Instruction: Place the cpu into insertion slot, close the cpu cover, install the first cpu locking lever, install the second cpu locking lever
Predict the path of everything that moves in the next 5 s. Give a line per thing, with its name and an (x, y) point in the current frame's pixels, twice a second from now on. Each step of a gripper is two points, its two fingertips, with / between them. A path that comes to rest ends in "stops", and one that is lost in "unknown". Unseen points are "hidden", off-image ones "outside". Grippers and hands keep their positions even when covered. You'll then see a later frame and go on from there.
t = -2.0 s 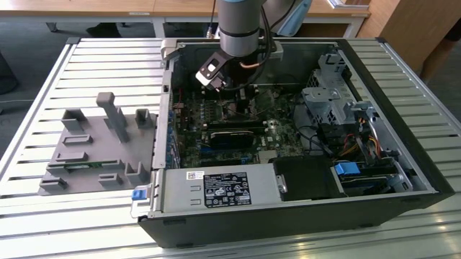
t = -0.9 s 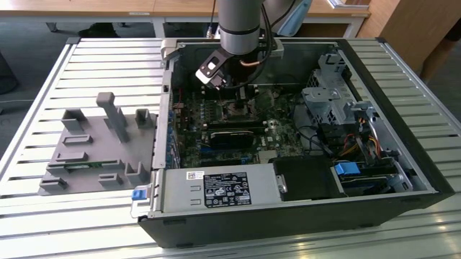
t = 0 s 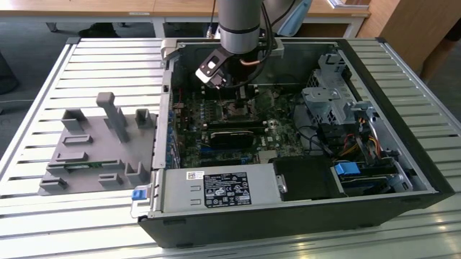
gripper: (243, 118)/(243, 118) (243, 118)/(243, 118) (243, 117)/(243, 117) (243, 115)/(243, 115) (243, 111)/(243, 111) (243, 106)/(243, 105) (244, 107)/(244, 106) (245, 107)/(245, 106) (249, 106)/(249, 106) (253, 105)/(253, 105) (253, 103)/(253, 103)

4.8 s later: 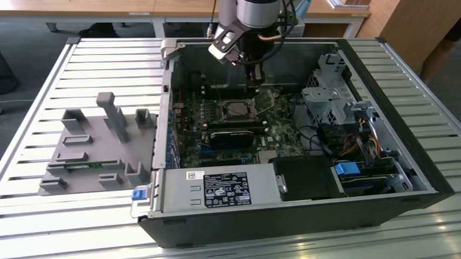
gripper: (253, 104)/(253, 103) (253, 103)/(253, 103) (257, 103)/(257, 102) (258, 102)/(258, 102) (259, 102)/(259, 102) (259, 102)/(259, 102) (262, 102)/(262, 102) (264, 102)/(264, 101) (267, 101)/(267, 101) (271, 101)/(271, 101) (272, 101)/(272, 101)

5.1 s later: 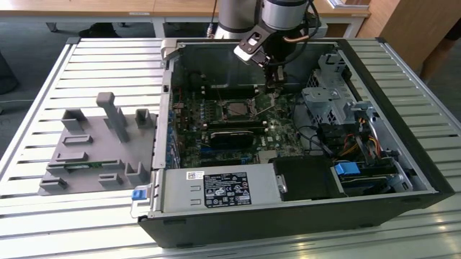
gripper: (272, 102)/(272, 102) (273, 104)/(272, 104) (275, 104)/(275, 104) (276, 103)/(276, 103) (278, 103)/(278, 103) (280, 103)/(280, 103) (281, 103)/(281, 103) stops

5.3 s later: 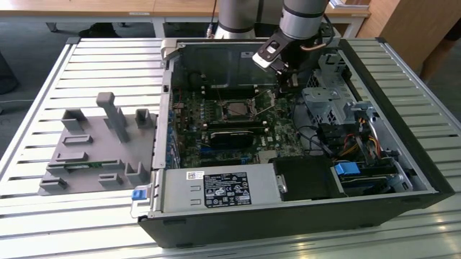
metal CPU socket cover: (264, 102) (263, 102) (261, 100) (257, 99) (253, 98) (249, 98) (245, 100) (239, 106) stops
gripper: (284, 105)/(284, 105) (282, 106)/(282, 105) (278, 106)/(278, 106) (273, 107)/(273, 107) (268, 107)/(268, 107) (263, 108)/(263, 108) (259, 109)/(259, 108) (257, 109)/(257, 109) (253, 110)/(253, 110) (251, 110)/(251, 110) (248, 110)/(248, 110)

